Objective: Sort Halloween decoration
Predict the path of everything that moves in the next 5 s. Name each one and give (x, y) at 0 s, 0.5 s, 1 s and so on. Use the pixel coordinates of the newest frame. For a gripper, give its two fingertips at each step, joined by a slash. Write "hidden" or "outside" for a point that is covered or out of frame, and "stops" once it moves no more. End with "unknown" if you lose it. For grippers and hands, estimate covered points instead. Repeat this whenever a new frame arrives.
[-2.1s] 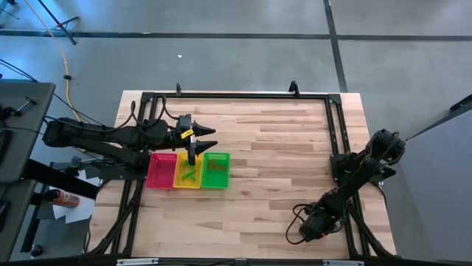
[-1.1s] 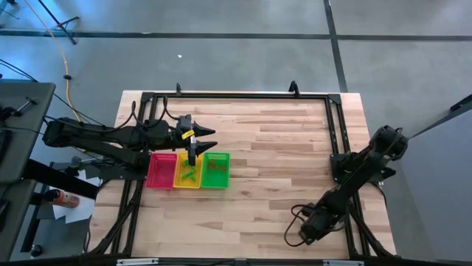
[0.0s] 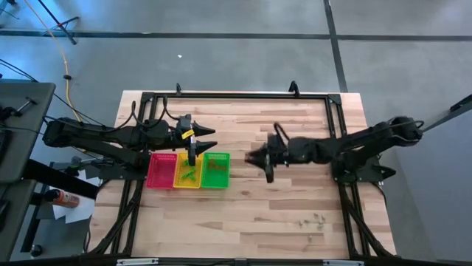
small orange pumpkin decoration: (247, 157) (245, 140) (245, 141) (243, 141) (222, 150) (212, 162) hidden hidden hidden (221, 178) (221, 178)
robot's right gripper: (245, 159)/(245, 156) (243, 143)/(243, 138) (243, 144)/(243, 139) (242, 143)/(243, 138) (216, 152)/(217, 148) (215, 167)/(216, 163) (217, 171)/(217, 167) (216, 172)/(217, 166) (218, 176)/(219, 166) (239, 174)/(238, 164) (260, 158)/(263, 150)

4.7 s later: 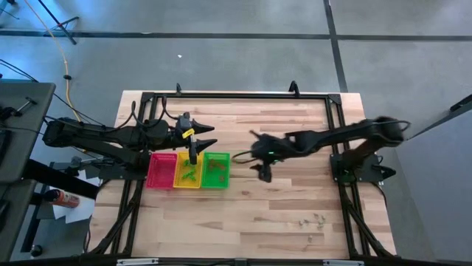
robot's left gripper: (214, 129)/(217, 140) (214, 129)/(217, 140) (215, 133)/(217, 144) (215, 132)/(217, 142) (215, 131)/(217, 141) (213, 125)/(217, 134) (193, 108)/(201, 112) (179, 116)/(188, 119) (177, 124)/(186, 127) (177, 127)/(185, 129) (182, 129)/(184, 129)
robot's right gripper: (250, 168)/(252, 158) (259, 149)/(262, 141) (259, 143)/(260, 131) (259, 142)/(260, 131) (259, 141)/(260, 130) (259, 140)/(261, 129) (259, 138)/(263, 129) (261, 137)/(266, 129) stops

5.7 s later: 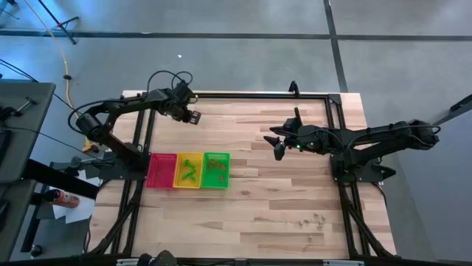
robot's left gripper: (187, 120)/(188, 120) (202, 89)/(202, 90) (203, 104)/(203, 106) (210, 113)/(210, 115) (181, 155)/(181, 156) (164, 171)/(165, 172) (165, 163)/(166, 164) (166, 161)/(167, 162) (166, 163)/(167, 164) (164, 163)/(168, 167) (179, 138)/(184, 144)
robot's right gripper: (264, 137)/(269, 129) (264, 137)/(269, 129) (260, 129)/(264, 119) stops

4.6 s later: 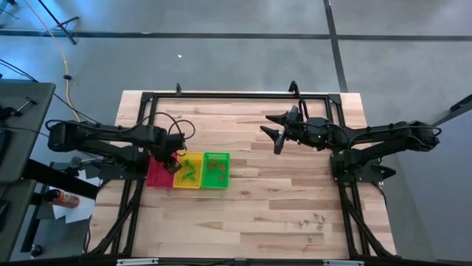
robot's left gripper: (165, 161)/(170, 166) (185, 128)/(190, 134) (211, 113)/(213, 121) (193, 99)/(199, 104) (175, 110)/(181, 114) (177, 115)/(183, 118) (178, 113)/(183, 116) (178, 114)/(184, 117) (176, 118)/(182, 121) (179, 119)/(182, 121) (181, 119)/(182, 119)

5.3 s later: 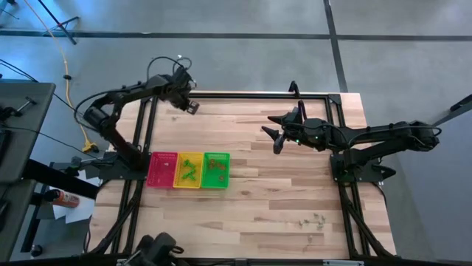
small translucent white decoration: hidden hidden (230, 124) hidden hidden hidden hidden hidden hidden (166, 168) (166, 168)
robot's left gripper: (185, 109)/(186, 109) (208, 93)/(209, 94) (230, 123)/(230, 123) (232, 125)/(232, 125) (216, 141)/(216, 141) (181, 150)/(182, 150) (163, 166)/(164, 166) (163, 165)/(164, 166) (163, 164)/(168, 169) (209, 124)/(212, 131) (230, 116)/(231, 122)
robot's right gripper: (262, 126)/(267, 118) (262, 126)/(267, 117) (259, 128)/(261, 119) stops

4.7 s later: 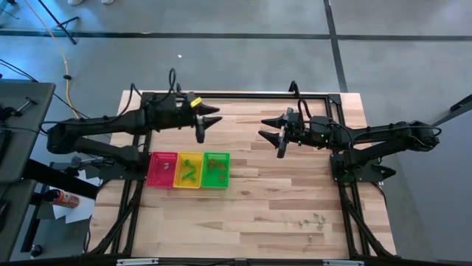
robot's left gripper: (219, 111)/(221, 118) (237, 119)/(239, 125) (240, 121)/(242, 127) (240, 128)/(242, 134) (240, 127)/(241, 132) (240, 126)/(241, 132) (239, 128)/(240, 134) (239, 127)/(241, 132) (228, 109)/(228, 115) (202, 93)/(199, 99) (193, 90)/(189, 96)
robot's right gripper: (258, 131)/(261, 121) (258, 133)/(261, 122) (258, 136)/(260, 128) (276, 209)/(278, 207) (301, 233)/(307, 224) (304, 229)/(308, 218) (307, 224)/(309, 213) (305, 224)/(307, 213) (306, 226)/(308, 215) (305, 224)/(306, 219) (306, 222)/(306, 220)

